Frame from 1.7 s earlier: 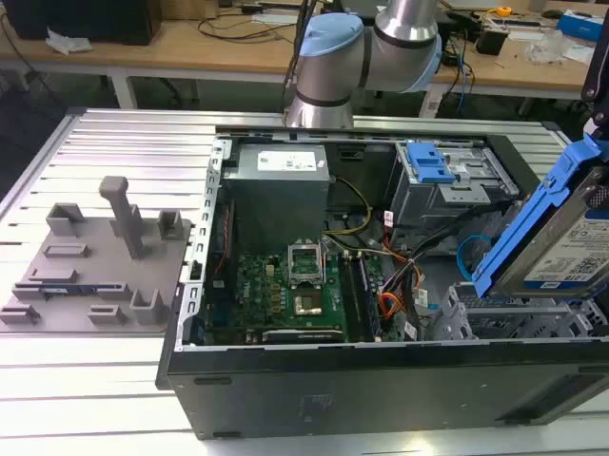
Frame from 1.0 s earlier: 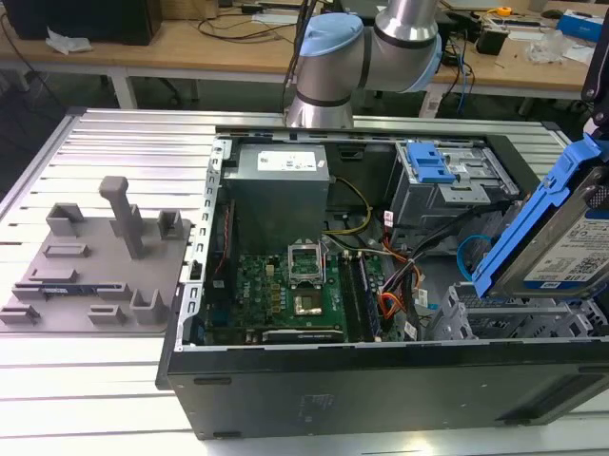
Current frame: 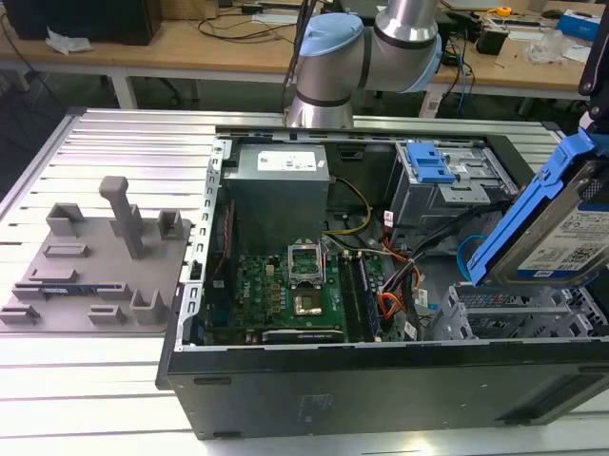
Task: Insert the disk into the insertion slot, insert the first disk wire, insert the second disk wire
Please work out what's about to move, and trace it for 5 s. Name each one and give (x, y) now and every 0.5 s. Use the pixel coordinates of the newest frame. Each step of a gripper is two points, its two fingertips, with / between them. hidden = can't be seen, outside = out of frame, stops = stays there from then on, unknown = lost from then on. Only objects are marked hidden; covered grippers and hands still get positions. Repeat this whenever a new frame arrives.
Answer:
hard disk in blue caddy: (576, 216) (583, 216) (588, 216) (588, 216) (588, 216) (588, 217) (586, 217) (582, 217) (580, 217) (577, 215) (575, 214)
gripper: (578, 170)/(599, 197) (580, 170)/(602, 197) (589, 170)/outside (589, 170)/outside (591, 172)/outside (590, 172)/outside (585, 172)/(607, 199) (579, 172)/(601, 199) (577, 173)/(599, 200) (575, 171)/(597, 198) (570, 168)/(591, 194)

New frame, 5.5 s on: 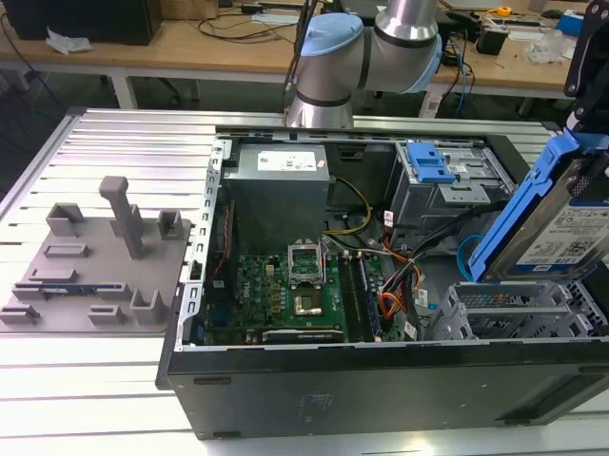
hard disk in blue caddy: (572, 213) (569, 216) (566, 220) (564, 222) (562, 224) (562, 225) (561, 227) (561, 228) (559, 230) (557, 233) (557, 235)
gripper: (567, 168)/(588, 194) (564, 173)/(584, 199) (561, 177)/(580, 203) (558, 181)/(577, 206) (557, 182)/(576, 208) (556, 184)/(575, 210) (556, 186)/(575, 211) (555, 188)/(574, 213) (553, 191)/(571, 216) (551, 194)/(569, 220) (549, 196)/(567, 222)

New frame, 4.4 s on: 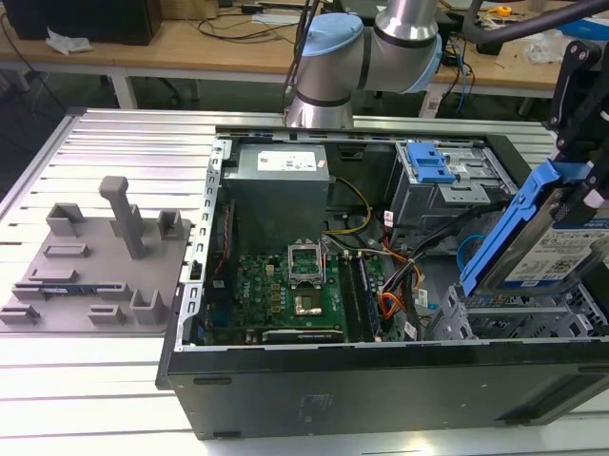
hard disk in blue caddy: (558, 233) (557, 235) (556, 236) (555, 238) (554, 240) (552, 243) (550, 249) stops
gripper: (551, 194)/(569, 219) (549, 196)/(567, 222) (548, 198)/(566, 224) (547, 200)/(565, 226) (547, 203)/(564, 228) (545, 206)/(562, 231) (540, 212)/(557, 237) stops

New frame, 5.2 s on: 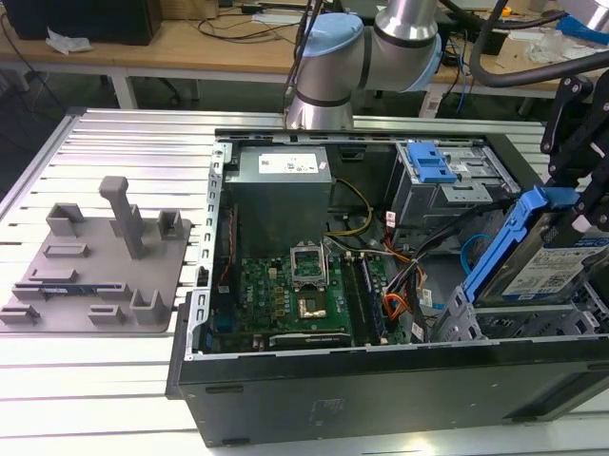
hard disk in blue caddy: (552, 253) (549, 257) (545, 263) (541, 268) (532, 281) (502, 321) (496, 329) stops
gripper: (541, 215)/(558, 240) (540, 219)/(557, 244) (538, 223)/(554, 248) (535, 229)/(550, 254) (530, 236)/(545, 261) (525, 229)/(551, 273) (525, 226)/(554, 275) (525, 226)/(554, 275) (525, 226)/(554, 275) (525, 226)/(554, 275) (535, 233)/(567, 280)

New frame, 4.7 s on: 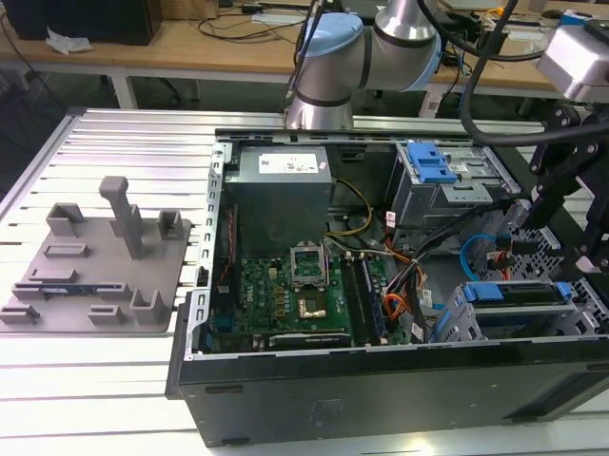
gripper: (531, 228)/(562, 276) (525, 221)/(556, 265) (511, 200)/(539, 237) (520, 214)/(555, 248) (540, 214)/(577, 246) (533, 205)/(568, 234) (543, 207)/(580, 235) (545, 212)/(581, 240) (540, 212)/(576, 238) (535, 211)/(570, 235) (536, 218)/(566, 238)

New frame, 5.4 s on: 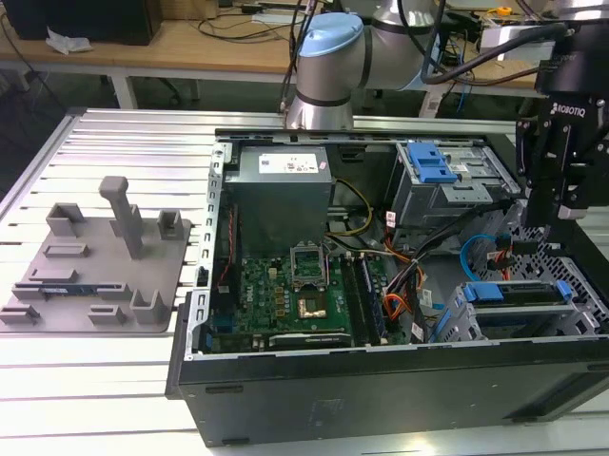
gripper: (537, 226)/(558, 240) (540, 229)/(560, 243) (533, 232)/(550, 246) (527, 235)/(544, 248) (525, 232)/(542, 245) (524, 232)/(542, 245) (523, 234)/(540, 247) (521, 237)/(537, 250) (521, 242)/(533, 251) stops

